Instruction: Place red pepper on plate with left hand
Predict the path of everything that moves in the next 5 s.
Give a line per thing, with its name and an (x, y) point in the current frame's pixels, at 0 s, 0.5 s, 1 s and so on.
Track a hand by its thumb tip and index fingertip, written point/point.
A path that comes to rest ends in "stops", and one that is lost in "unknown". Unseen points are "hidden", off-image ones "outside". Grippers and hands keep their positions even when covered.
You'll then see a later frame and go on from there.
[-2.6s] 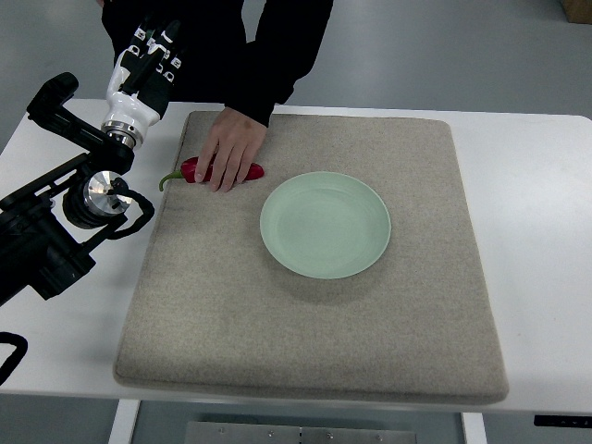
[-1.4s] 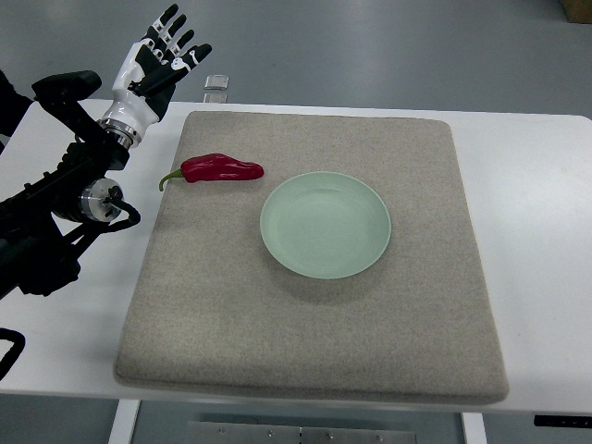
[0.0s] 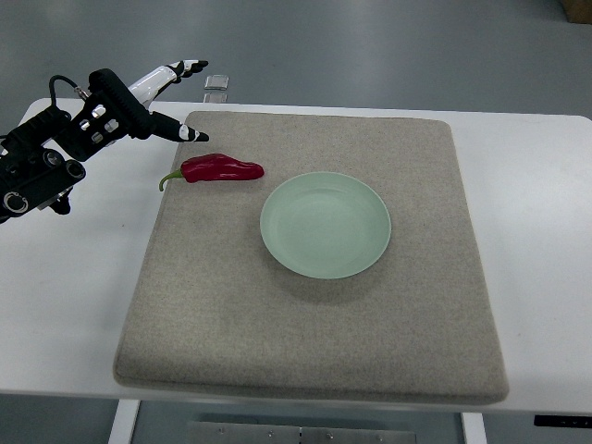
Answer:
black and white robot hand: (207, 138)/(206, 63) (194, 164)/(216, 92) (205, 172)/(227, 103) (216, 179)/(239, 115) (219, 183)/(240, 133) (220, 177)/(239, 136) (219, 175)/(237, 140) (220, 174)/(236, 143) (221, 173)/(236, 147) (221, 174)/(235, 149) (218, 176)/(232, 152)

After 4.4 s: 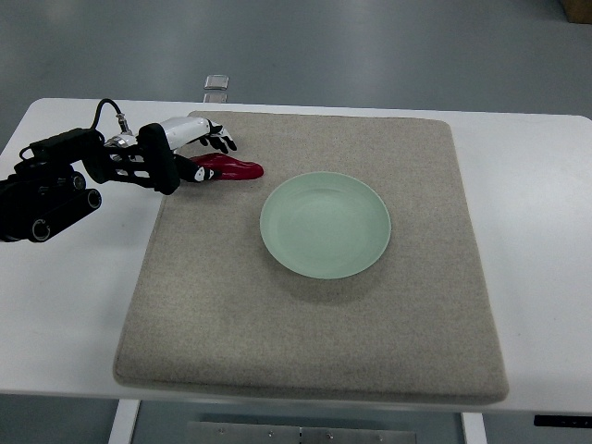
red pepper: (217, 168) (216, 168) (213, 169) (221, 158) (258, 172) (301, 193) (335, 210) (333, 216) (334, 223) stops
black and white robot hand: (221, 173)/(236, 149) (219, 175)/(233, 151) (218, 174)/(228, 155) (225, 164)/(235, 146) (260, 179)/(272, 161) (301, 200)/(317, 183) (334, 218)/(354, 202) (328, 219)/(362, 183) (303, 172)/(328, 108) (244, 72)/(215, 15) (171, 42)/(126, 22)

